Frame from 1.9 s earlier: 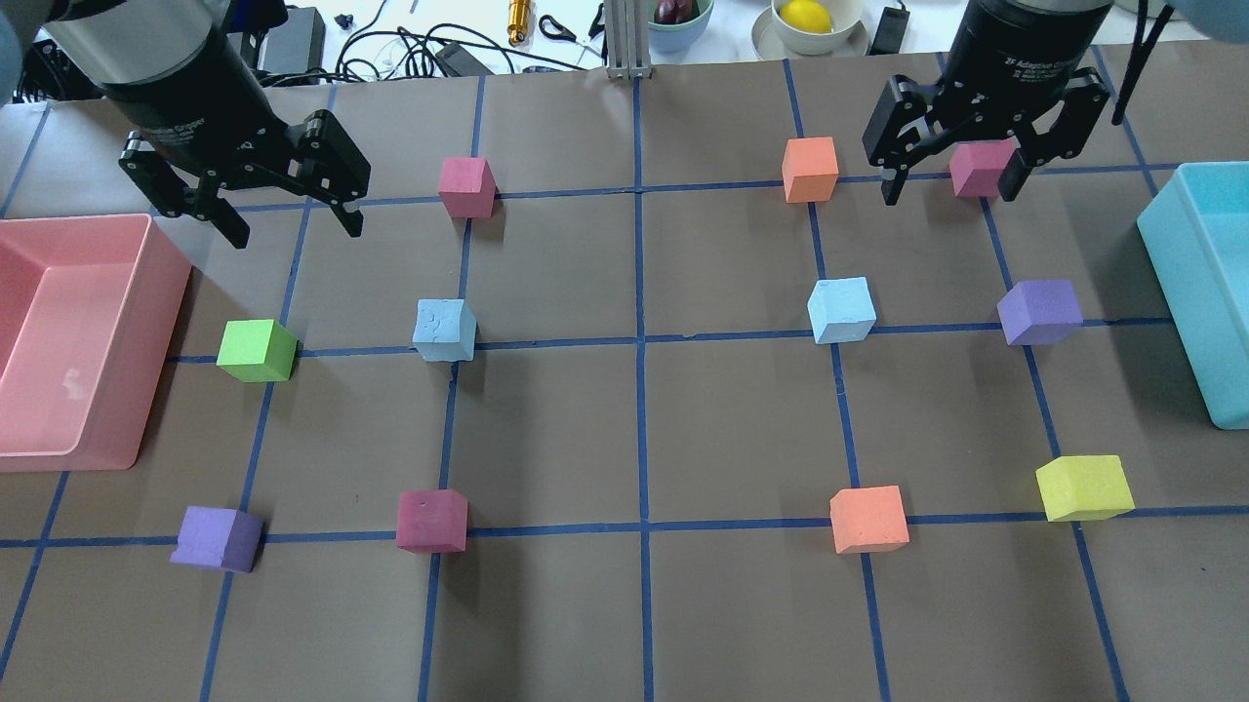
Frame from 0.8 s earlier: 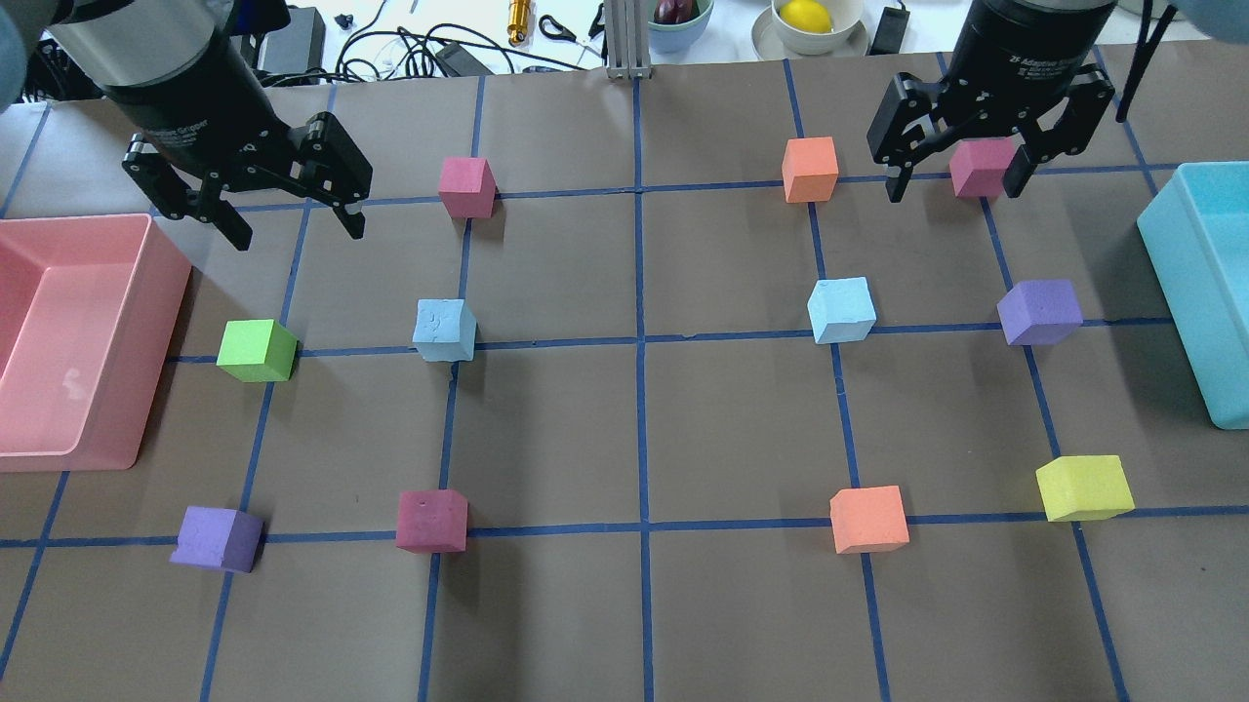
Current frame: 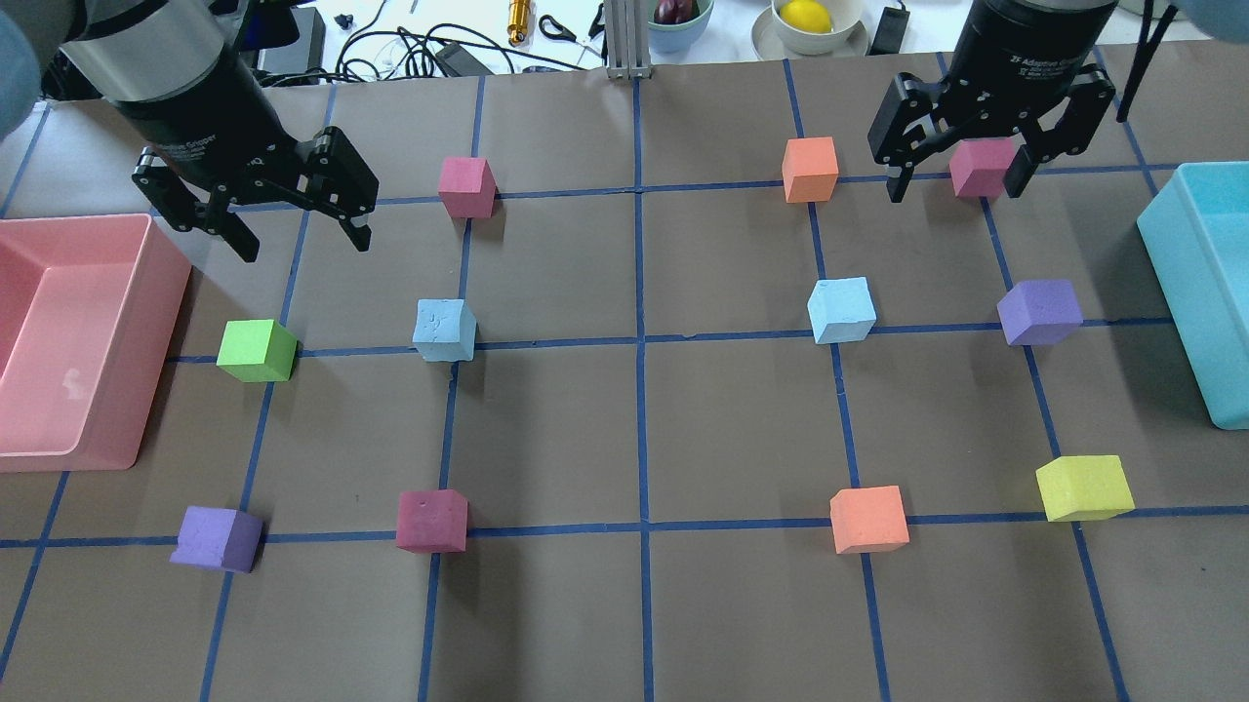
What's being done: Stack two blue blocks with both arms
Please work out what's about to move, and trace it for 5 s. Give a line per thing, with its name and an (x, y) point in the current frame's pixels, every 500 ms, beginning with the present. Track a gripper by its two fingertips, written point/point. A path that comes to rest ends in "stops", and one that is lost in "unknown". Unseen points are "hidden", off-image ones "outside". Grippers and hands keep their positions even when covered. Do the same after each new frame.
light blue block: (841, 310) (841, 310) (841, 310) (841, 310) (841, 310) (841, 310) (841, 310) (840, 308) (817, 299) (743, 312) (674, 357)
robot's left gripper: (261, 254)/(363, 244) (258, 257)/(361, 247) (257, 243)/(359, 234) (256, 237)/(358, 228) (239, 223)/(342, 217) (255, 216)/(355, 210) (314, 239)/(402, 236) (357, 266)/(434, 262) (394, 289)/(465, 287) (413, 310)/(481, 311) (415, 321)/(483, 322)
robot's right gripper: (898, 194)/(1006, 189) (898, 193)/(1006, 188) (899, 194)/(1006, 189) (894, 192)/(1002, 187) (861, 190)/(954, 186) (828, 214)/(904, 208) (817, 273)/(887, 268) (814, 311)/(882, 307) (815, 295)/(856, 294) (706, 309)/(748, 311) (637, 360)/(679, 362)

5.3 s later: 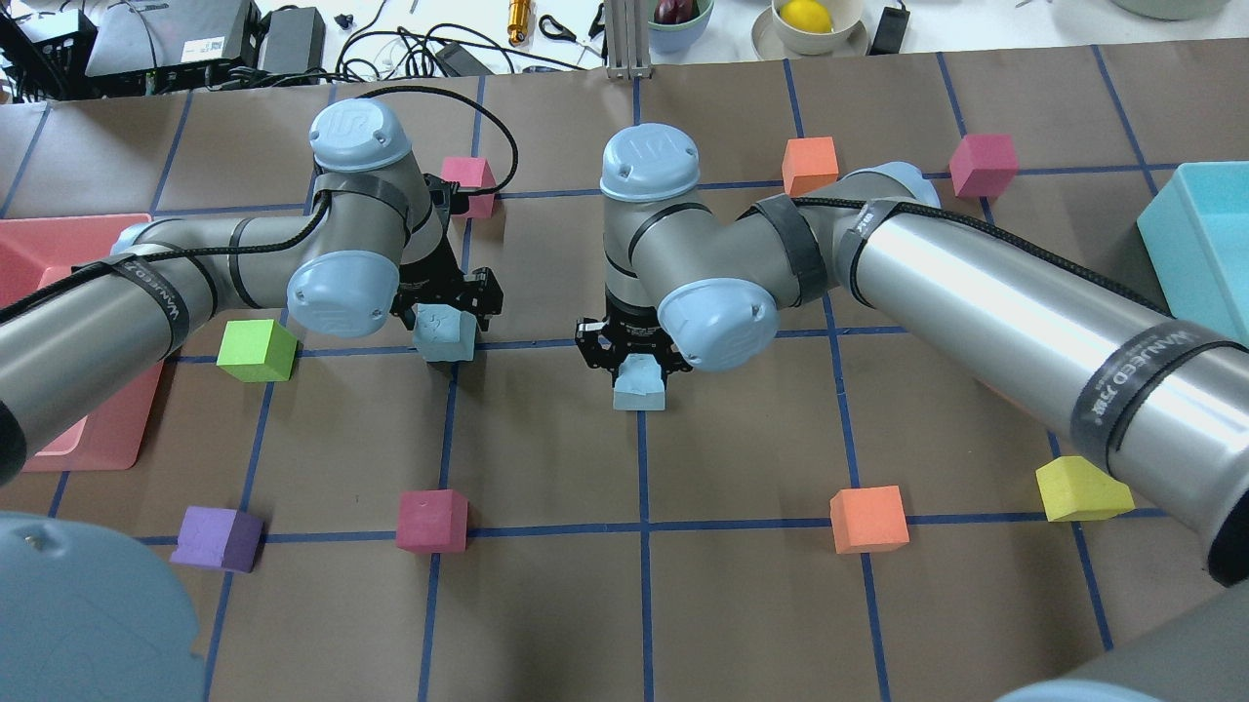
light blue block: (445, 330) (445, 330) (447, 329) (473, 315) (500, 302) (594, 332) (632, 371) (625, 371) (632, 370) (639, 377) (640, 379)
robot's left gripper: (416, 324)/(483, 325) (414, 320)/(481, 320) (417, 321)/(478, 322) (433, 318)/(465, 318) (500, 290)/(535, 285) (596, 325)/(634, 320) (610, 363)/(648, 360) (604, 358)/(642, 355) (613, 360)/(650, 357) (621, 367)/(657, 364) (621, 373)/(659, 371)
robot's right gripper: (623, 378)/(664, 380) (621, 389)/(663, 391) (614, 364)/(688, 368) (709, 271)/(794, 273) (802, 231)/(899, 227) (888, 209)/(992, 213) (925, 205)/(1033, 209) (933, 206)/(1043, 209) stops

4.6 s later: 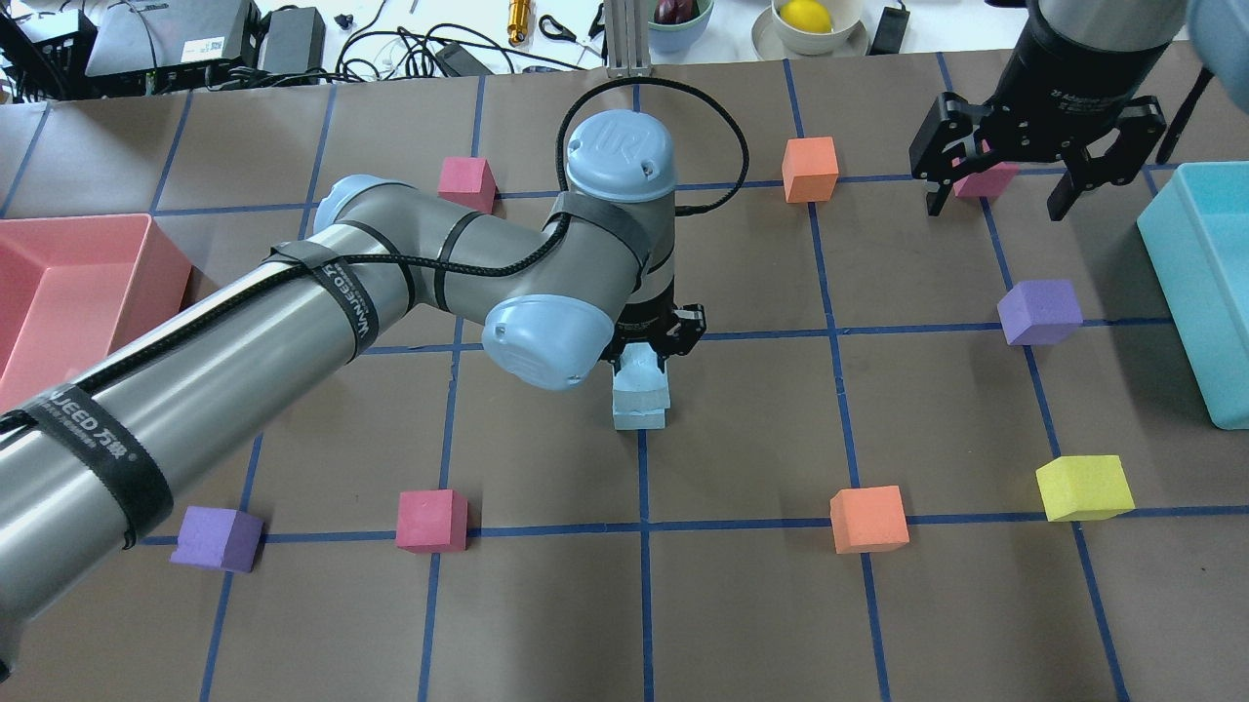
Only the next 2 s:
robot's left gripper: (621, 368)/(658, 365) (621, 374)/(659, 372) (601, 356)/(674, 352) (530, 290)/(614, 283) (352, 218)/(446, 209)
robot's right gripper: (936, 206)/(1048, 210) (935, 205)/(1047, 210) (930, 204)/(1042, 209) (914, 216)/(1027, 218) (901, 224)/(1014, 223)

